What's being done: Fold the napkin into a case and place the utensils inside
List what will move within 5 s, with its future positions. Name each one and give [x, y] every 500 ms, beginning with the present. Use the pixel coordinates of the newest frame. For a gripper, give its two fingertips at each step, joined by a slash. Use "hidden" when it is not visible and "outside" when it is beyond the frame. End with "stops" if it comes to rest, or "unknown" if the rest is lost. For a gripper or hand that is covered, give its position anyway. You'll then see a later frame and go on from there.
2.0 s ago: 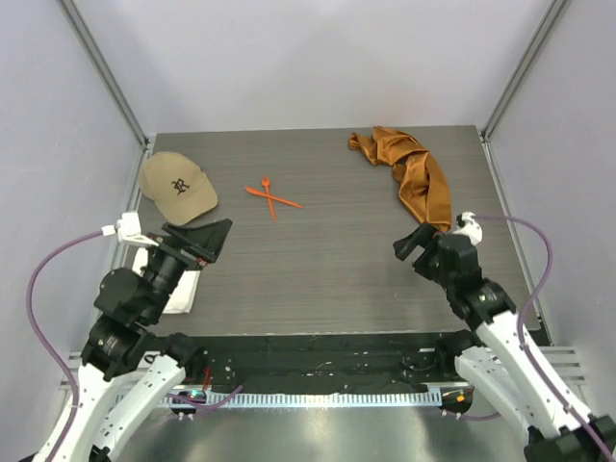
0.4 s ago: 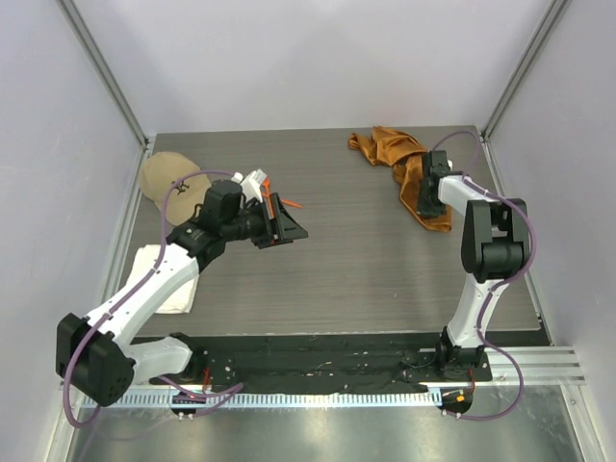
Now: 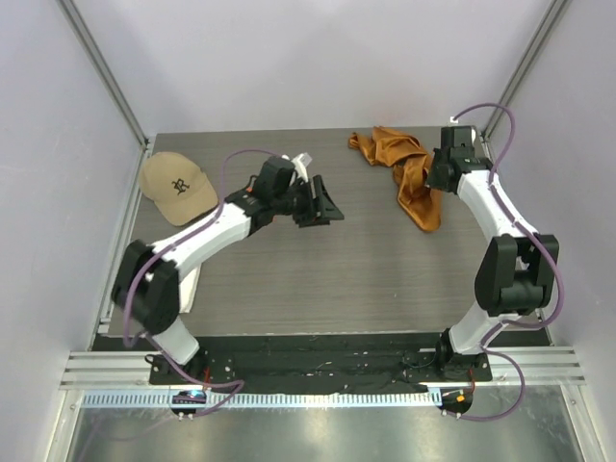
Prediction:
orange-brown cloth napkin: [406, 172] [410, 176] [410, 176] [411, 177] [409, 190] [406, 206] [405, 207] [405, 207] [402, 205] [394, 202] [394, 202]
robot's left gripper: [329, 221]/[342, 215] [368, 189]/[379, 183] [392, 187]/[401, 181] [374, 180]/[381, 176] [365, 192]/[373, 188] [358, 207]/[369, 204] [374, 216]/[384, 214] [377, 215]/[381, 214] [373, 213]/[373, 213] stops
robot's right gripper: [434, 185]/[434, 185] [440, 181]/[440, 181] [425, 184]/[429, 186] [406, 166]/[408, 167] [394, 192]/[395, 192] [393, 198]/[413, 204] [423, 215]/[445, 221] [427, 234]/[440, 237] [422, 253]/[439, 258] [416, 257]/[425, 268] [416, 253]/[420, 261]

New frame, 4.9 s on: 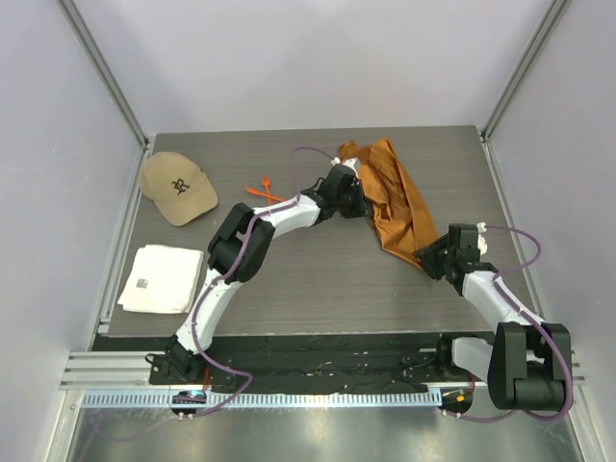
orange-brown cloth napkin: [394, 202] [394, 202] [395, 203] [395, 202] [400, 196] [410, 191] [421, 210] [406, 249] [406, 253] [393, 238] [392, 237]
robot's left gripper: [372, 214]/[372, 214] [373, 214]/[373, 214] [373, 214]/[373, 214] [375, 216]/[375, 216] [366, 209]/[366, 209] [326, 171]/[326, 171] [297, 149]/[297, 149] [296, 161]/[297, 161] [332, 168]/[332, 168] [316, 161]/[339, 155] [340, 191]/[352, 189]
robot's right gripper: [415, 253]/[420, 262] [421, 256]/[425, 264] [424, 257]/[428, 265] [420, 256]/[422, 260] [444, 217]/[444, 217] [503, 169]/[503, 169] [570, 145]/[570, 145] [568, 176]/[568, 176] [498, 164]/[498, 164] [464, 151]/[478, 166] [444, 190]/[454, 198]

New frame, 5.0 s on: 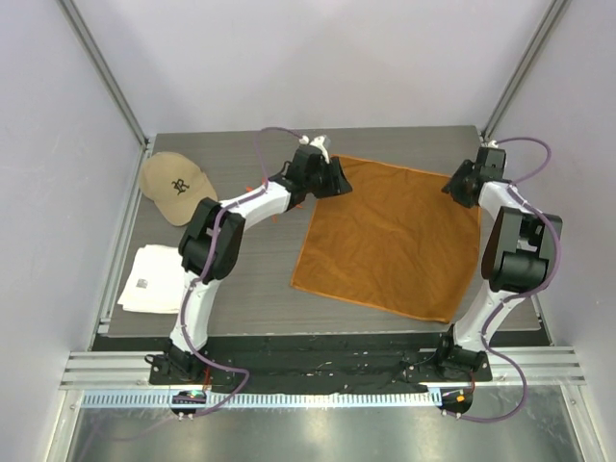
orange-brown cloth napkin: [392, 237] [392, 237] [392, 213] [392, 213] [392, 213] [392, 213] [392, 213] [392, 212] [389, 207] stops
robot's left gripper: [340, 191]/[352, 189] [342, 210]/[354, 207] [341, 191]/[355, 186] [331, 191]/[349, 184] [335, 244]/[354, 241] [310, 261]/[330, 263] [307, 263]/[327, 266] [308, 262]/[327, 264] [312, 256]/[331, 258] stops
robot's right gripper: [444, 191]/[454, 198] [446, 192]/[454, 197] [435, 161]/[444, 165] [450, 167]/[471, 179] [454, 227]/[475, 248] [444, 263]/[463, 284] [448, 262]/[461, 277] [453, 272]/[456, 274] [420, 208]/[431, 219] [428, 221]/[438, 232] [425, 225]/[433, 235]

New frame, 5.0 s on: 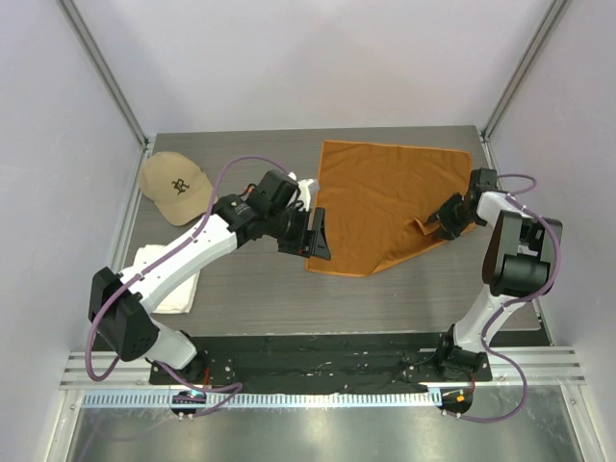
orange-brown cloth napkin: [388, 205] [388, 205] [388, 205] [390, 207] [391, 207] [391, 207] [394, 213] [396, 213] [396, 214] [397, 220] [397, 220]
robot's left gripper: [310, 255]/[330, 256] [310, 254]/[329, 255] [310, 254]/[329, 255] [307, 257]/[326, 257] [302, 258]/[322, 258] [300, 250]/[321, 250] [295, 261]/[316, 261] [296, 265]/[314, 264] [296, 263]/[312, 262] [295, 264]/[311, 263] [293, 260]/[309, 259]
robot's right gripper: [425, 225]/[433, 235] [428, 222]/[430, 225] [427, 218]/[434, 227] [428, 225]/[437, 234] [435, 236]/[437, 237] [444, 231]/[444, 231] [448, 287]/[471, 304] [451, 277]/[453, 279] [451, 275]/[451, 275] [463, 289]/[470, 297] [427, 219]/[441, 229]

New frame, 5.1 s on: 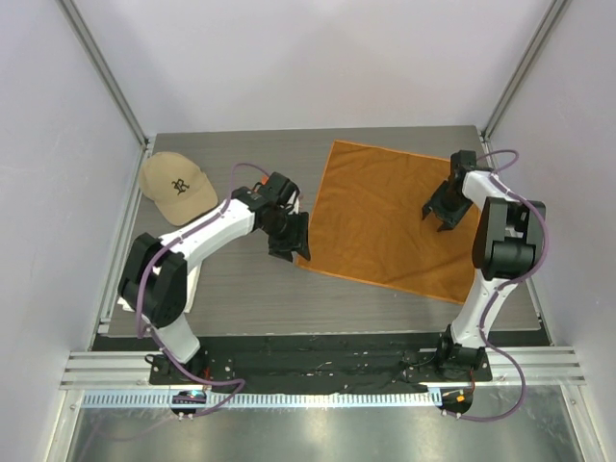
robot's left gripper: [293, 259]/[309, 258] [287, 260]/[305, 257] [286, 261]/[299, 258] [290, 264]/[301, 262] [291, 264]/[299, 263] [295, 264]/[300, 263] [298, 263]/[299, 263] [304, 262]/[304, 262] [307, 261]/[307, 261] [304, 261]/[305, 261] [299, 254]/[300, 254]
robot's right gripper: [425, 219]/[438, 229] [449, 253]/[467, 271] [460, 275]/[475, 292] [462, 279]/[477, 296] [463, 290]/[479, 308] [465, 286]/[482, 304] [456, 296]/[470, 314] [458, 297]/[472, 316] [465, 300]/[477, 320] [464, 303]/[467, 310] [472, 291]/[472, 291]

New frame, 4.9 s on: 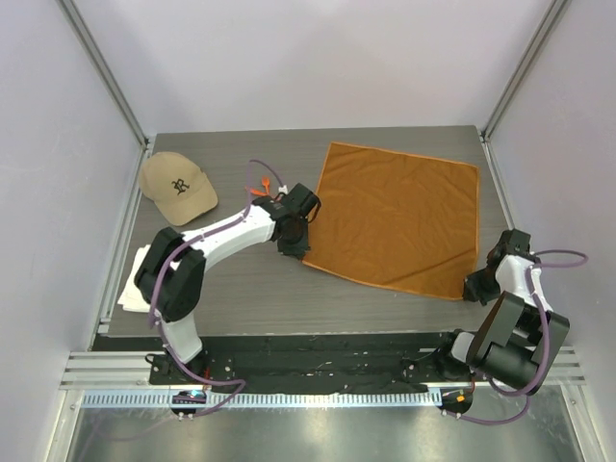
orange-brown cloth napkin: [396, 220] [397, 224] [398, 227] [410, 231] [403, 227] [423, 234] [390, 205] [386, 200] [383, 206] [383, 210] [384, 213]
robot's left gripper: [301, 257]/[301, 257] [300, 258]/[301, 258] [299, 257]/[300, 257] [299, 217]/[299, 217] [280, 134]/[281, 134] [329, 131]/[330, 131] [331, 134]/[332, 134] [322, 144]/[323, 144] [301, 164]/[301, 164] [304, 184]/[304, 184] [300, 195]/[300, 194]
robot's right gripper: [466, 298]/[466, 298] [480, 295]/[480, 295] [489, 298]/[489, 298] [541, 237]/[541, 237] [586, 203]/[586, 203] [523, 154]/[523, 154] [481, 169]/[481, 169] [470, 194]/[470, 194] [459, 219]/[459, 219] [467, 227]/[467, 227] [460, 247]/[460, 247]

